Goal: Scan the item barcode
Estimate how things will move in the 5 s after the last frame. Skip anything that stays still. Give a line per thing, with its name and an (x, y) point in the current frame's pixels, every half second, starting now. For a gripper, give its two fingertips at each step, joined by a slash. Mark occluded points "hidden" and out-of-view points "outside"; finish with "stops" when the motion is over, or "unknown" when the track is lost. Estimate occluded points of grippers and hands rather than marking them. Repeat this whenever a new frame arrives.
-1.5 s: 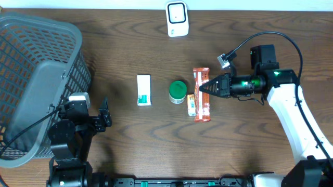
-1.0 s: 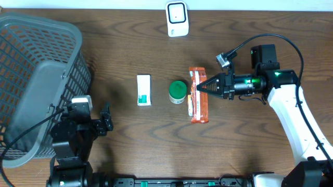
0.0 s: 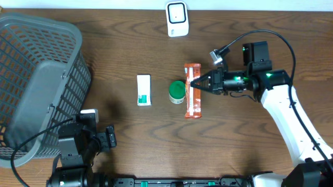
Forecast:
red snack bar packet: (193, 91) (194, 56) (195, 22) hidden hidden (178, 24) hidden hidden hidden hidden hidden
robot's right gripper: (191, 84)/(191, 84) (194, 53)/(194, 53) (193, 18)/(193, 18) outside (172, 8)/(172, 8) (173, 19)/(173, 19) (255, 38)/(255, 38) (323, 76)/(323, 76) outside (291, 69)/(317, 81) (226, 60)/(227, 60)

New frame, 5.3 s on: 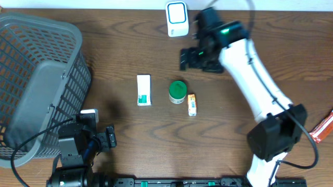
small orange and white box: (191, 105) (191, 105) (191, 105) (191, 105) (191, 105) (191, 105) (192, 105) (197, 108) (202, 111) stops
robot's right gripper: (180, 68)/(205, 70) (168, 82)/(192, 75) (168, 93)/(191, 87) (161, 96)/(184, 91) (162, 99)/(185, 94) (165, 98)/(183, 94) (165, 98)/(183, 95) (167, 101)/(188, 98) (164, 99)/(187, 103) (161, 98)/(184, 102) (164, 103)/(187, 103)

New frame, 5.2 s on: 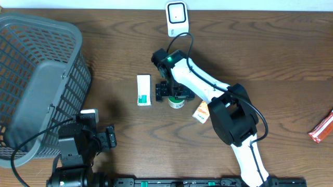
white jar with green lid: (176, 97) (174, 98) (174, 101) (172, 95) (168, 92) (173, 87) hidden hidden hidden hidden hidden
robot's right gripper: (162, 101)/(186, 101) (166, 102)/(182, 101) (166, 105)/(181, 103) (164, 100)/(179, 96) (157, 96)/(173, 92) (162, 90)/(177, 88) (160, 48)/(175, 43) (164, 4)/outside outside outside (182, 9)/(193, 1)

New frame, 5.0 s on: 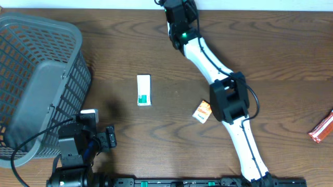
white jar with green lid: hidden hidden (323, 64) (326, 86) (326, 91) stops
robot's right gripper: (182, 9)/(193, 1) (255, 23)/(271, 18) (321, 60)/outside (322, 82)/outside outside (265, 30)/(290, 45) (192, 91)/(218, 98) (191, 110)/(216, 110) (191, 113)/(209, 99) (194, 121)/(209, 106) (193, 115)/(209, 106)

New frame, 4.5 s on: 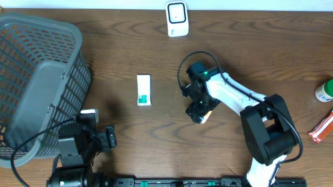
small orange and white box: (203, 112) (203, 111) (203, 111) (203, 111) (203, 111) hidden (198, 101) stops
robot's right gripper: (194, 121)/(209, 106) (193, 115)/(209, 106) (183, 101)/(204, 98) (200, 90)/(201, 90) (216, 115)/(216, 115) (205, 120)/(205, 120) (197, 111)/(198, 111) (185, 110)/(210, 106) (184, 97)/(208, 93) (184, 98)/(208, 94) (183, 103)/(206, 99)

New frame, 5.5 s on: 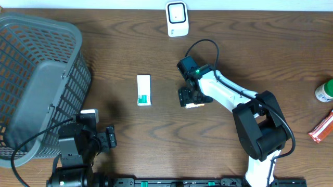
small orange and white box: (195, 102) (194, 104) (191, 108) (190, 113) (189, 112) (188, 80) (187, 60) hidden hidden (226, 43) (275, 74)
robot's right gripper: (184, 102)/(202, 100) (185, 105)/(199, 104) (182, 109)/(197, 108) (180, 115)/(196, 116) (179, 113)/(194, 115) (178, 83)/(192, 85) (178, 37)/(192, 38) (173, 10)/(186, 10) (177, 6)/(190, 7) (205, 33)/(218, 33) (277, 74)/(290, 77)

